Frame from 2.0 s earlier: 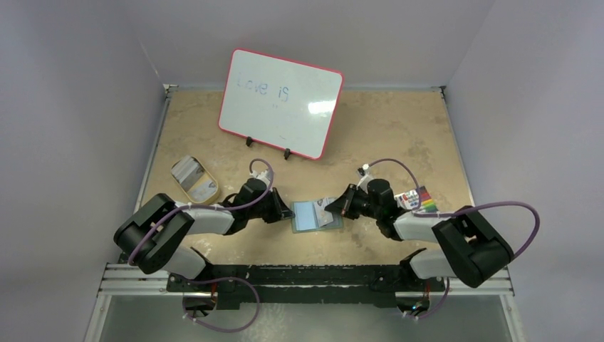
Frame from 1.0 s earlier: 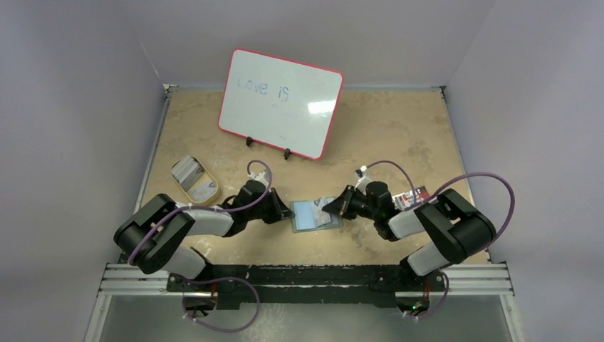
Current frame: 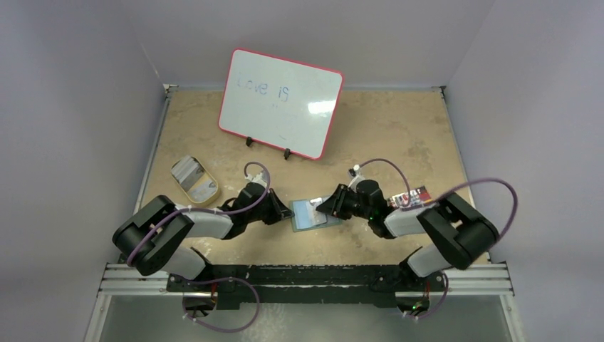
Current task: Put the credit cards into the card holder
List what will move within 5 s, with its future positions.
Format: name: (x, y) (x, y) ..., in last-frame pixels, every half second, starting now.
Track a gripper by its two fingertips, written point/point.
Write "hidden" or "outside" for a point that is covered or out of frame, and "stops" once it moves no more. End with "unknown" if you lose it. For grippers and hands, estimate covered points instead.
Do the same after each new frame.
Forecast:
robot's left gripper: (292, 213)/(293, 213) (292, 213)/(293, 213) (292, 213)/(293, 213) (292, 214)/(293, 214) (295, 213)/(297, 213) (304, 209)/(308, 207) (306, 208)/(307, 207) (300, 209)/(301, 209) (297, 211)/(300, 210) (302, 207)/(302, 207) (306, 208)/(307, 208)

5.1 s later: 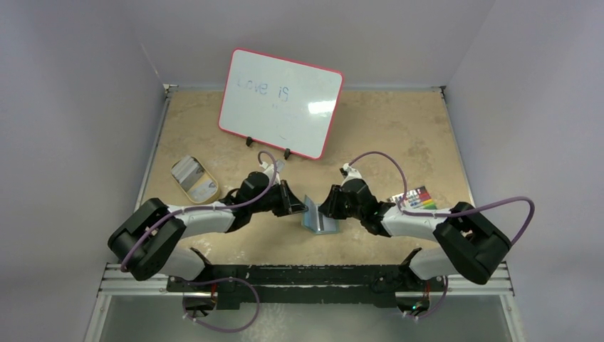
robot's left gripper: (307, 208)/(308, 208) (304, 208)/(305, 208) (300, 205)/(301, 205) (299, 205)/(300, 205) (298, 206)/(299, 205) (297, 206)/(298, 206) (294, 207)/(296, 206) (266, 178)/(284, 180) (221, 168)/(239, 173) (191, 162)/(209, 168) (186, 160)/(201, 167)
robot's right gripper: (319, 209)/(323, 209) (317, 208)/(327, 209) (303, 208)/(316, 208) (302, 212)/(315, 211) (301, 213)/(313, 212) (307, 211)/(320, 211) (321, 210)/(334, 211) (319, 205)/(333, 205) stops

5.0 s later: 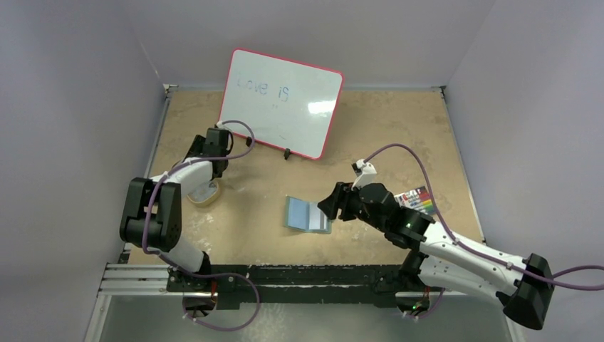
silver credit card: hidden hidden hidden hidden hidden hidden hidden (248, 162) (271, 171) (295, 179) (302, 187)
robot's left gripper: (186, 160)/(201, 167) (184, 164)/(198, 172) (187, 167)/(195, 172) (188, 166)/(193, 169) (189, 164)/(191, 165) (195, 164)/(196, 165) (203, 160)/(204, 160) (246, 153)/(246, 153) (285, 167)/(286, 167) (289, 172)/(290, 172) (281, 175)/(285, 174)
robot's right gripper: (319, 204)/(333, 202) (320, 203)/(334, 201) (321, 204)/(335, 202) (321, 205)/(335, 203) (321, 206)/(335, 204) (318, 208)/(331, 206) (311, 208)/(324, 205) (302, 195)/(315, 192) (307, 171)/(313, 168) (303, 176)/(307, 173) (307, 180)/(307, 180)

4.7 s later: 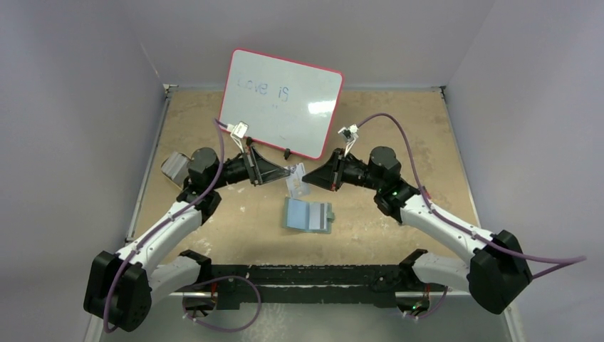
silver credit card: (298, 180) (305, 192) (312, 204) (315, 211) (315, 215) (314, 215) (314, 215) (314, 215) (314, 215) (310, 215) (304, 215)
robot's left gripper: (289, 172)/(290, 172) (274, 178)/(280, 177) (274, 204)/(282, 203) (279, 212)/(284, 212) (282, 217)/(283, 216) (282, 219)/(283, 218) stops
robot's right gripper: (303, 177)/(303, 176) (314, 183)/(314, 183) (316, 198)/(316, 198) (320, 211)/(320, 211) (318, 213)/(318, 213) (318, 212)/(318, 212) (316, 212)/(316, 212) (314, 211)/(314, 211) (313, 204)/(320, 206) (311, 205)/(318, 206) (302, 211)/(309, 212)

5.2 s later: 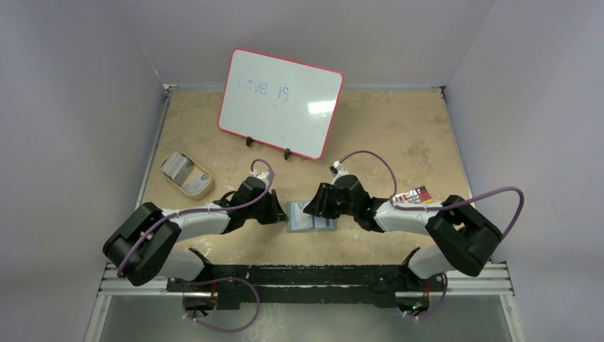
silver credit card: (180, 170) (180, 170) (180, 170) hidden hidden hidden hidden hidden hidden hidden (264, 169)
robot's left gripper: (286, 218)/(288, 218) (273, 196)/(286, 196) (224, 159)/(243, 162) (179, 156)/(199, 161) (172, 165)/(191, 170) (172, 163)/(187, 168) (173, 160)/(182, 162) (182, 162)/(183, 163) (191, 157)/(192, 157) (223, 151)/(224, 151) (265, 162)/(266, 162)
robot's right gripper: (304, 210)/(310, 211) (309, 202)/(317, 202) (315, 199)/(323, 199) (317, 199)/(325, 199) (318, 200)/(326, 199) (318, 201)/(326, 200) (318, 200)/(326, 199) (319, 198)/(327, 197) (322, 200)/(331, 199) (324, 204)/(333, 204) (325, 206)/(333, 206)

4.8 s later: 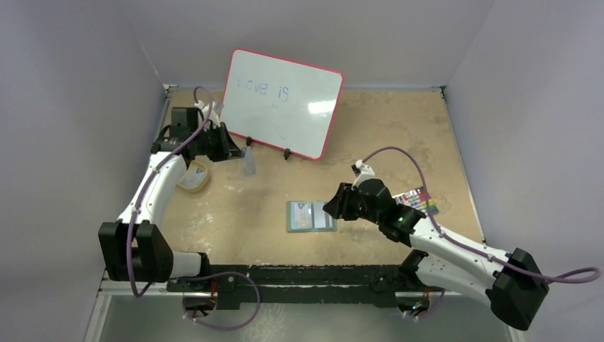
silver credit card: (248, 162) (282, 178) (294, 194) (303, 210) (309, 221) (310, 219) (311, 217) stops
robot's left gripper: (244, 154)/(245, 154) (277, 172)/(278, 172) (293, 195)/(293, 195) (300, 205)/(301, 205) (305, 215)/(305, 214) (306, 211)/(307, 211) (306, 211)/(307, 210) (306, 211)/(306, 211) (306, 206)/(306, 206) stops

